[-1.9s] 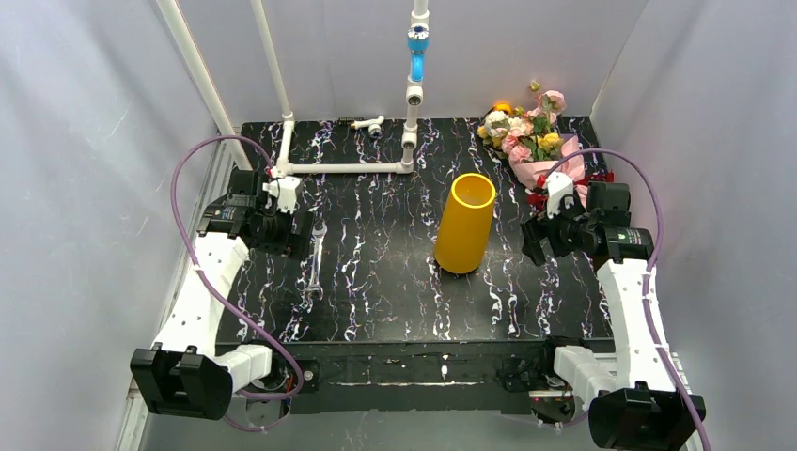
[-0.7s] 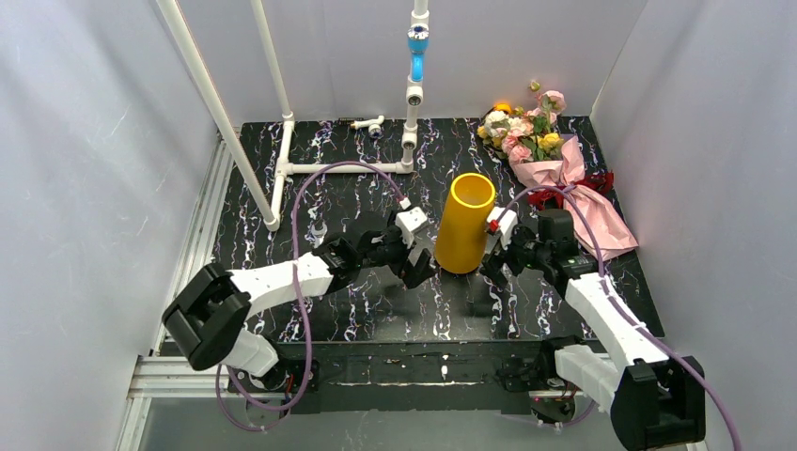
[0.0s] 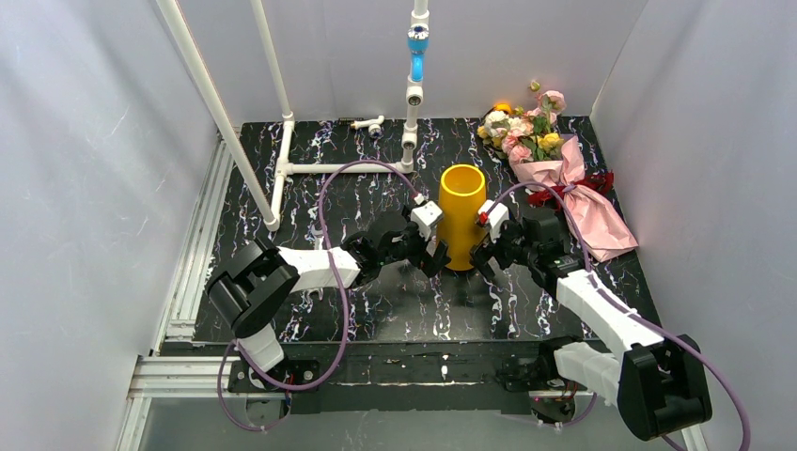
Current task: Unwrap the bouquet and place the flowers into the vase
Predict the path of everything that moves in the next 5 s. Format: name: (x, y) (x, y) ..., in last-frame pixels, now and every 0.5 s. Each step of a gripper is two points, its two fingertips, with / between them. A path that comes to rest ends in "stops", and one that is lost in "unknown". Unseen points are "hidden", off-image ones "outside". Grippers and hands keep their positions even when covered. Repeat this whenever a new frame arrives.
yellow vase: (461, 217) (464, 218) (469, 212) (468, 193) (463, 175) (453, 160) (448, 153) stops
flower bouquet with pink paper: (558, 173) (558, 173) (558, 173) (558, 173) (558, 173) (558, 173) (558, 173) (558, 173) (546, 183) (521, 204) (511, 213)
red ribbon: (570, 191) (570, 191) (570, 191) (570, 191) (570, 191) (570, 191) (570, 191) (570, 191) (556, 202) (526, 227) (514, 239)
robot's left gripper: (430, 234)/(451, 259) (431, 232)/(451, 259) (429, 229)/(450, 255) (424, 215)/(448, 237) (411, 190)/(437, 209) (398, 197)/(423, 216) (388, 209)/(411, 235) (382, 231)/(402, 259) (378, 236)/(397, 265) (381, 239)/(398, 268) (444, 255)/(459, 280)
robot's right gripper: (471, 260)/(492, 234) (477, 270)/(498, 243) (478, 267)/(501, 242) (476, 259)/(500, 238) (462, 232)/(485, 214) (455, 222)/(477, 205) (500, 207)/(530, 191) (570, 195)/(602, 184) (562, 219)/(586, 211) (503, 248)/(522, 248) (541, 210)/(563, 210)

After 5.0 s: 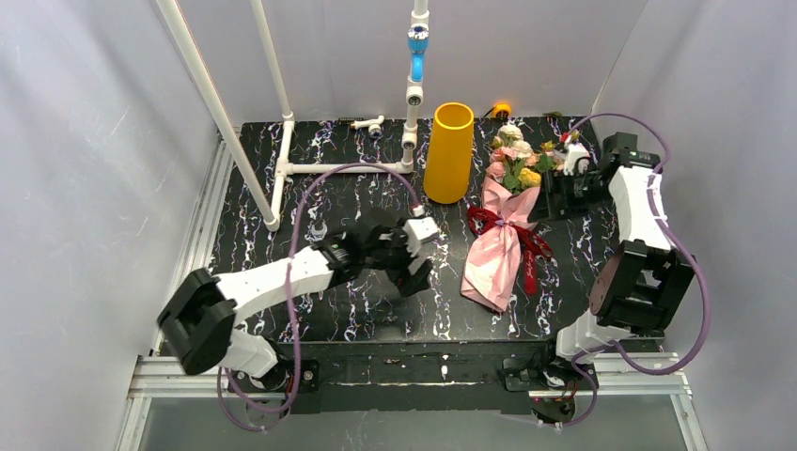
flower bouquet with pink paper: (511, 213) (511, 213) (503, 219) (470, 245) (458, 255) stops
red ribbon: (514, 239) (514, 239) (503, 244) (467, 271) (453, 282) stops
robot's left gripper: (417, 257)/(430, 285) (475, 255)/(495, 277) (460, 279)/(462, 281) (408, 307)/(408, 307) (401, 261)/(404, 272) (423, 237)/(425, 244) (427, 248)/(427, 248) (420, 245)/(421, 262) (433, 232)/(433, 245) (425, 253)/(425, 253) (432, 236)/(431, 248)
robot's right gripper: (529, 219)/(550, 218) (548, 210)/(572, 209) (545, 220)/(567, 218) (536, 241)/(553, 237) (491, 250)/(503, 240) (469, 245)/(479, 240) (471, 250)/(482, 247) stops

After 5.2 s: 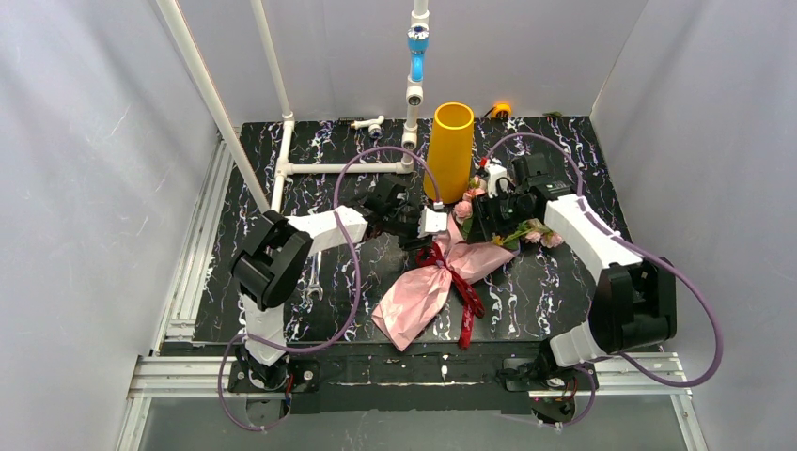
red ribbon: (453, 282) (453, 282) (453, 282) (453, 282) (453, 282) (453, 282) (453, 282) (451, 282) (448, 276) (443, 266) (439, 257)
robot's left gripper: (435, 234)/(434, 246) (432, 245)/(432, 245) (423, 272)/(423, 272) (415, 223)/(415, 234) (430, 223)/(428, 237) (437, 248)/(430, 264) (439, 247)/(439, 248) (439, 243)/(439, 243) (430, 234)/(430, 234) (423, 214)/(423, 214) (413, 167)/(413, 167)
robot's right gripper: (467, 241)/(482, 235) (453, 240)/(461, 239) (459, 245)/(464, 244) (458, 249)/(463, 247) (458, 250)/(462, 249) stops

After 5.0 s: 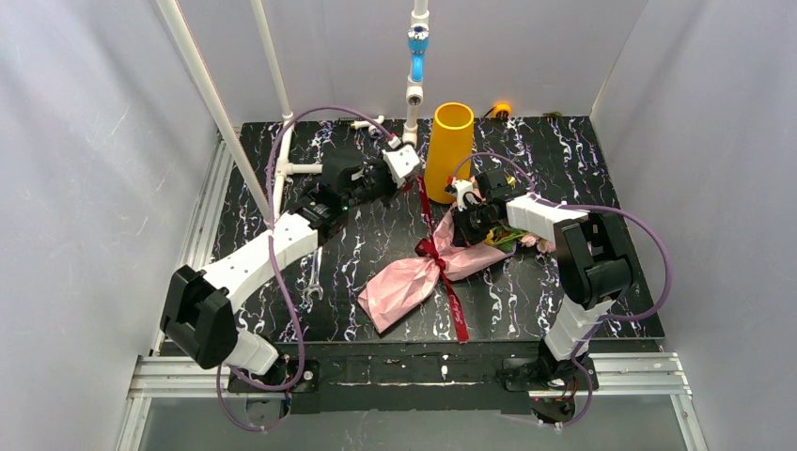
red ribbon: (438, 257) (436, 250) (433, 244) (429, 256) (425, 267) (422, 266) (421, 265) (412, 249) (403, 233) (394, 226) (389, 231)
robot's left gripper: (416, 175)/(416, 175) (405, 144)/(405, 144) (396, 122)/(396, 122) (398, 179)/(408, 208) (449, 265)/(441, 282) (455, 263)/(451, 271) (453, 264)/(446, 277) (447, 269)/(446, 270) (450, 219)/(450, 219) (400, 168)/(400, 168) (357, 171)/(357, 171)

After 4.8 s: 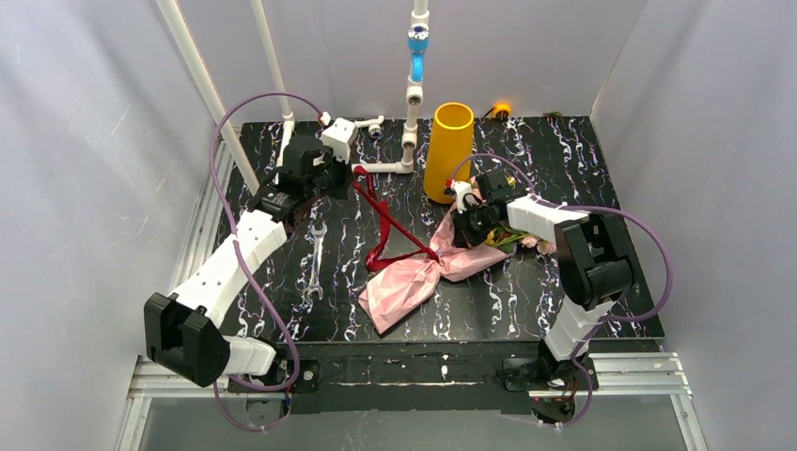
red ribbon: (389, 228) (389, 236) (390, 242) (390, 242) (390, 246) (391, 252) (391, 257) stops
robot's left gripper: (353, 174)/(353, 174) (346, 194)/(346, 194) (348, 211)/(348, 211) (352, 217)/(352, 217) (369, 215)/(374, 229) (424, 244)/(419, 260) (436, 258)/(436, 258) (435, 264)/(435, 264) (441, 266)/(441, 266) (430, 246)/(427, 268) (433, 256)/(433, 256)

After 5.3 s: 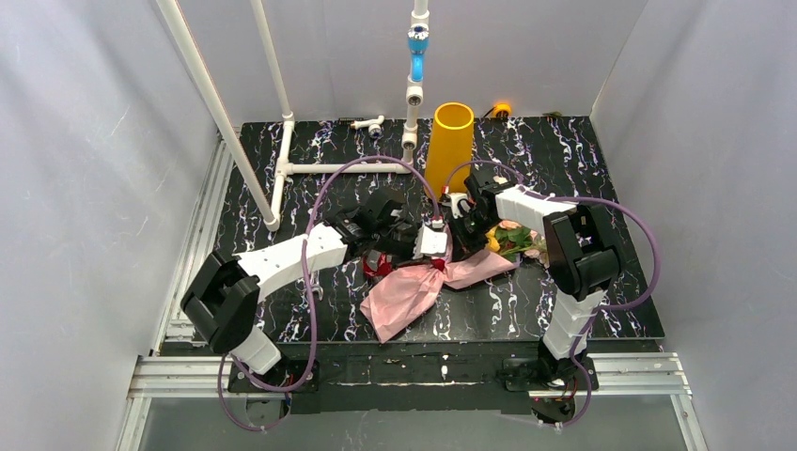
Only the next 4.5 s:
robot's left gripper: (433, 262)/(433, 262) (410, 295)/(405, 306) (435, 247)/(433, 259) (435, 259)/(433, 270) (437, 258)/(437, 258) (420, 247)/(421, 248) (419, 241)/(418, 263) (404, 265)/(405, 277) (402, 233)/(402, 233) (410, 222)/(413, 236)

